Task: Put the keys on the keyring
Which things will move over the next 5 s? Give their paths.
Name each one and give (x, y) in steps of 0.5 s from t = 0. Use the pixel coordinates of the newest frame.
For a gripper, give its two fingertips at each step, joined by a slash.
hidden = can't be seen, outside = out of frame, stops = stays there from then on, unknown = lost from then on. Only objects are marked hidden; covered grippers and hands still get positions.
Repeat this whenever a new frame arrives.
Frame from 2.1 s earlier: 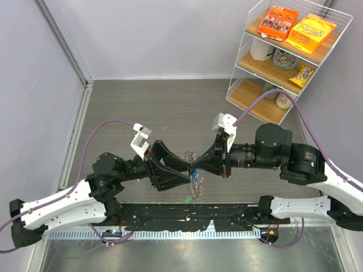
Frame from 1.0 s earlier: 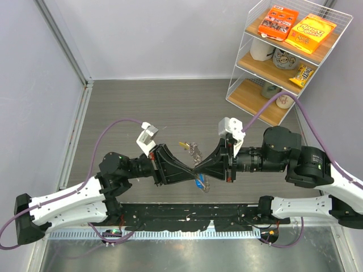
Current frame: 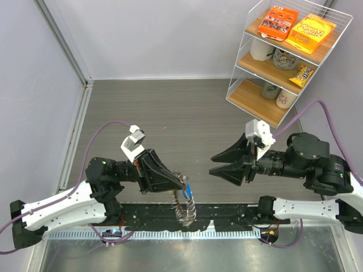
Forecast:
large metal keyring with tagged keys: (183, 199) (194, 183) (186, 208) (189, 201) (191, 196) (186, 200) (186, 201) (186, 200) (186, 202) (184, 202) (182, 204)
robot's left gripper: (182, 184)/(182, 184) (182, 186)/(182, 186) (180, 196)/(180, 196) (184, 195)/(184, 195) (184, 194)/(184, 194) (186, 193)/(186, 193) (186, 192)/(186, 192) (185, 193)/(185, 193) (188, 191)/(188, 191) (187, 192)/(187, 192) (179, 197)/(179, 197)
robot's right gripper: (208, 170)/(209, 158) (206, 172)/(208, 160) (204, 183)/(203, 168) (206, 194)/(202, 178) (199, 198)/(195, 184) (189, 198)/(187, 184) (189, 196)/(188, 181) (191, 199)/(189, 181) (192, 202)/(189, 183) (191, 196)/(191, 195) (194, 194)/(193, 194)

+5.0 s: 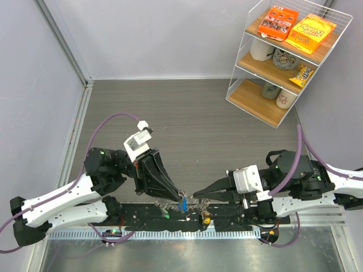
large metal keyring with tagged keys: (181, 204) (180, 206) (184, 201) (184, 202) (183, 204) (183, 203) (183, 202) (182, 205) (183, 205) (184, 202) (188, 198)
robot's right gripper: (193, 194)/(193, 194) (197, 200)/(194, 185) (205, 197)/(202, 179) (190, 200)/(187, 183) (189, 199)/(186, 182) (183, 201)/(180, 185) (182, 196)/(180, 189) (185, 192)/(184, 191) (188, 194)/(188, 193) (188, 196)/(188, 195) (191, 196)/(191, 195)

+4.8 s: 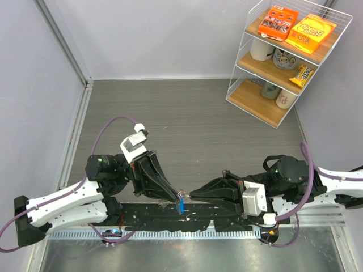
large metal keyring with tagged keys: (187, 199) (189, 196) (193, 196) (197, 168) (197, 160) (193, 178) (198, 184) (200, 200) (199, 212) (189, 213) (186, 214)
robot's left gripper: (175, 198)/(175, 198) (175, 197)/(175, 197) (173, 196)/(166, 203) (167, 182)/(160, 192) (167, 189)/(161, 198) (161, 191)/(153, 203) (170, 189)/(163, 200) (175, 188)/(168, 199) (187, 191)/(178, 199) (187, 196)/(178, 203) (189, 198)/(180, 205)
robot's right gripper: (191, 196)/(191, 195) (192, 197)/(192, 196) (201, 198)/(201, 197) (202, 187)/(202, 186) (196, 150)/(197, 150) (199, 164)/(199, 163) (205, 179)/(205, 178) (210, 197)/(210, 196) (210, 208)/(209, 207) (201, 207)/(201, 207) (198, 208)/(198, 207)

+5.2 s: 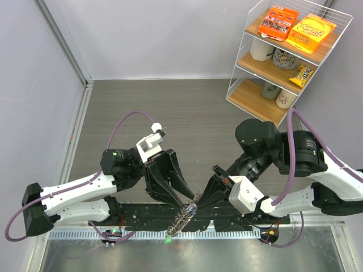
large metal keyring with tagged keys: (185, 214) (183, 213) (181, 212) (180, 214) (178, 212) (178, 206) (178, 200) (179, 194) (178, 196) stops
robot's left gripper: (191, 198)/(182, 205) (190, 200)/(182, 206) (190, 202)/(183, 207) (187, 205)/(187, 205) (184, 201)/(184, 201) (185, 198)/(185, 198) (180, 186)/(180, 186) (178, 184)/(178, 184) (175, 185)/(175, 185) stops
robot's right gripper: (198, 208)/(198, 208) (196, 207)/(196, 207) (193, 206)/(193, 206) (192, 207)/(192, 206) (191, 201)/(191, 201) (202, 198)/(196, 187) (197, 189)/(194, 173) (186, 188)/(186, 174) (178, 188)/(177, 178) (177, 189)/(176, 185) (175, 186)/(175, 186)

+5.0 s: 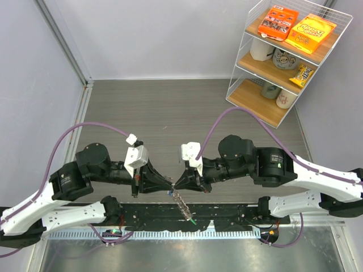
large metal keyring with tagged keys: (178, 198) (179, 196) (179, 197) (180, 199) (181, 196) (178, 198) (183, 184) (190, 174) (196, 168) (186, 164) (181, 161)
robot's left gripper: (173, 187)/(173, 187) (169, 183)/(169, 189) (174, 184)/(173, 189) (175, 185)/(175, 188) (175, 188)/(175, 188) (176, 188)/(176, 188) (167, 170)/(167, 180) (168, 163)/(171, 172) (167, 162)/(171, 171) stops
robot's right gripper: (175, 186)/(175, 186) (180, 187)/(180, 186) (181, 188)/(181, 187) (181, 188)/(181, 187) (180, 188)/(180, 187) (177, 190)/(177, 189) (181, 173)/(181, 173) (191, 168)/(192, 168) (199, 161)/(199, 161) (185, 146)/(186, 146) (182, 141)/(196, 131)

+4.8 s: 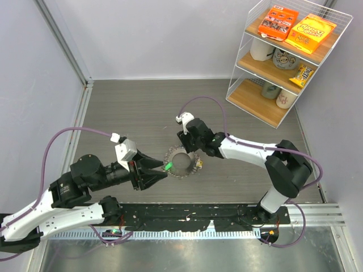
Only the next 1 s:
robot's left gripper: (164, 164)/(168, 173) (162, 155)/(173, 174) (149, 139)/(165, 158)
robot's right gripper: (184, 146)/(191, 141) (191, 120)/(210, 109) (217, 104)/(242, 101)

